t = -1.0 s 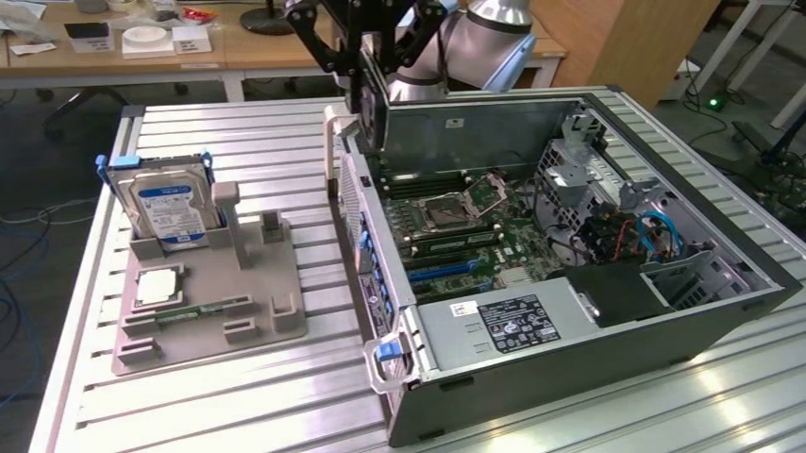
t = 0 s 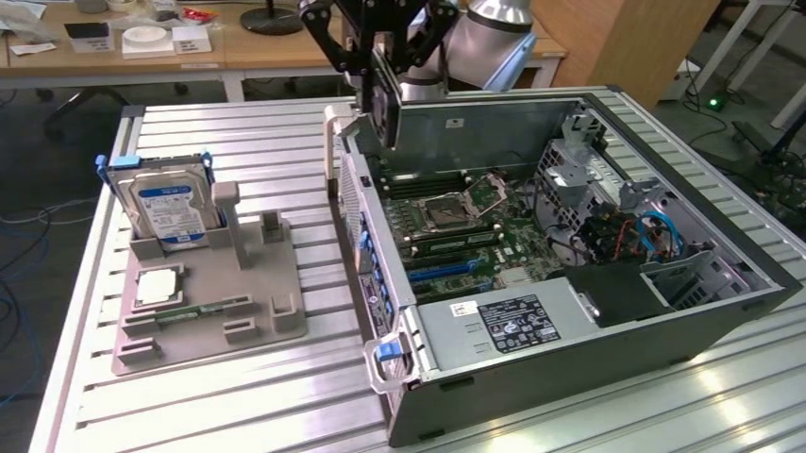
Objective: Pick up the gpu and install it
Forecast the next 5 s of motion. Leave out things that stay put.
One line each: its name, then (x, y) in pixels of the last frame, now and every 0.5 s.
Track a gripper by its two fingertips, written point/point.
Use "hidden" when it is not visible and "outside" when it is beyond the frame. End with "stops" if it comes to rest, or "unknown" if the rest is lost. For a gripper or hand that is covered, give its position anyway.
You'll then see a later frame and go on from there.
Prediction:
graphics card with black fan: (385, 98) (393, 98) (401, 97) (409, 96) (417, 96) (421, 96) (426, 95) (433, 94) (443, 93) (451, 93) (461, 92)
gripper: (384, 107)/(366, 108) (394, 106)/(375, 107) (404, 105)/(386, 106) (410, 104)/(392, 106) (413, 104)/(396, 106) (417, 104)/(399, 105) (421, 103)/(404, 105) (429, 102)/(411, 104) (437, 102)/(420, 103) (444, 101)/(427, 103) (452, 101)/(435, 102)

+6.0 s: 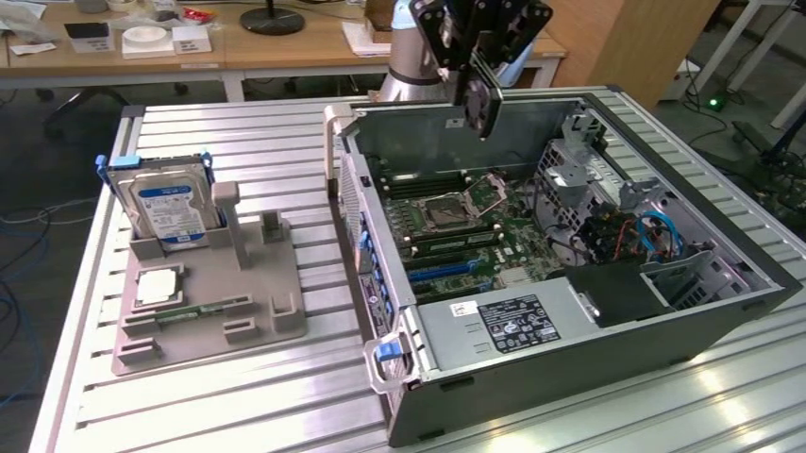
graphics card with black fan: (479, 91) (486, 90) (491, 89) (494, 89) (498, 89) (503, 89) (509, 88) (514, 87) (519, 87) (524, 86) (529, 86)
gripper: (471, 99)/(455, 100) (477, 98)/(461, 100) (481, 98)/(465, 100) (485, 98)/(469, 99) (490, 97)/(474, 99) (495, 97)/(480, 98) (500, 96)/(485, 98) (505, 96)/(490, 97) (511, 95)/(496, 97) (517, 95)/(502, 96) (523, 94)/(508, 96)

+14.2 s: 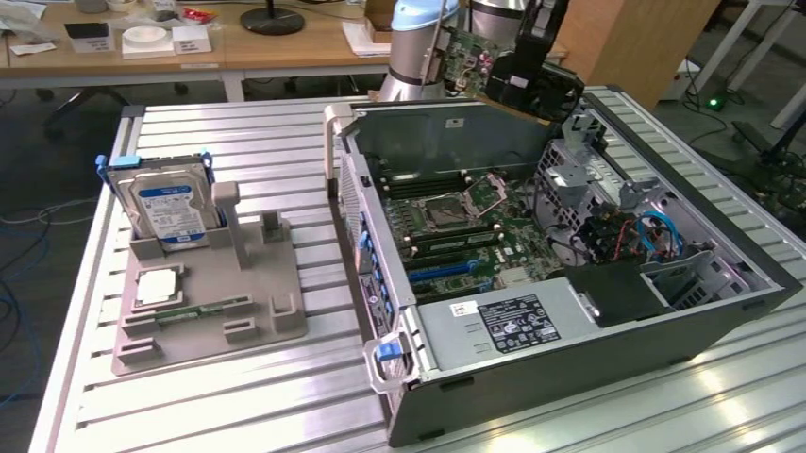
gripper: (513, 94)/(510, 103) (513, 95)/(511, 104) (512, 95)/(511, 104) (511, 96)/(512, 105) (511, 97)/(513, 106) (516, 97)/(519, 107) (518, 99)/(522, 109) (517, 100)/(520, 110) (516, 102)/(520, 112) stops

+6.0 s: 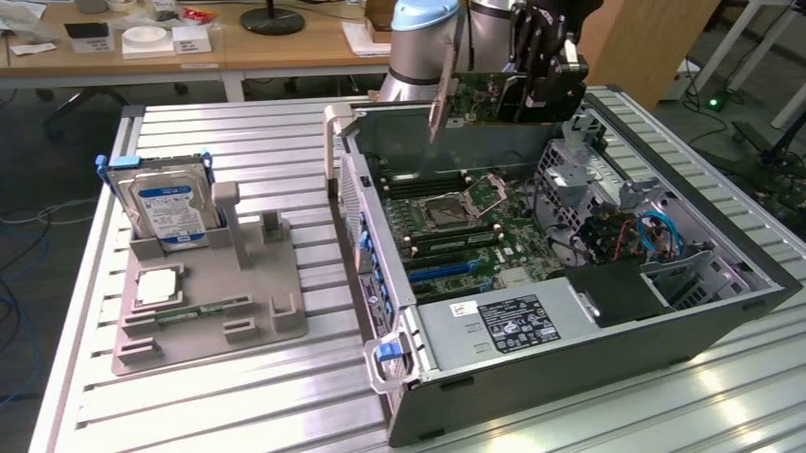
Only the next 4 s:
graphics card with black fan: (510, 97) (508, 102) (506, 107) (504, 113) (500, 119) (495, 127) stops
gripper: (517, 109)/(523, 120) (518, 112)/(524, 123) (516, 118)/(522, 128) (512, 125)/(517, 135) (507, 132)/(513, 142) (504, 138)/(509, 148) (500, 142)/(505, 153) stops

